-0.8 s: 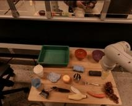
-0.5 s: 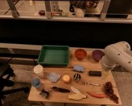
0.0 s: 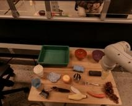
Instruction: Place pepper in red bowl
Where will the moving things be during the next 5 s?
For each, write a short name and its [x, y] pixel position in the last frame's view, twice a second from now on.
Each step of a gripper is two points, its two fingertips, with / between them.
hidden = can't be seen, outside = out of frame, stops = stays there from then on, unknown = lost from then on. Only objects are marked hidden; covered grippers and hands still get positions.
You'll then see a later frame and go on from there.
robot's right gripper: [103, 78]/[99, 63] [103, 78]/[99, 63] [103, 78]/[99, 63] [104, 82]/[99, 66] [104, 85]/[97, 69] [103, 88]/[95, 72] [102, 92]/[93, 76] [100, 96]/[91, 79] [98, 99]/[89, 82] [97, 102]/[88, 85] [96, 103]/[87, 87]

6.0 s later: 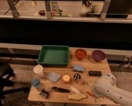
robot's right gripper: [97, 102]/[89, 85] [99, 101]/[92, 85] [101, 102]/[94, 85] [102, 102]/[95, 86] [103, 103]/[96, 86] [100, 104]/[93, 88] [101, 105]/[94, 89] [101, 104]/[94, 87] [101, 102]/[95, 88] [100, 99]/[96, 91] [99, 95]/[98, 94]

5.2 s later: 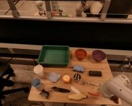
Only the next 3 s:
red chili pepper: [97, 94] [95, 92] [93, 89] [91, 86] [90, 84] [88, 82] [87, 80]
robot's right gripper: [99, 94]/[98, 93] [97, 91]/[97, 90] [94, 88]/[94, 87] [92, 85]/[92, 84] [91, 82]/[91, 81] [90, 81]/[89, 80] [89, 80]/[89, 79]

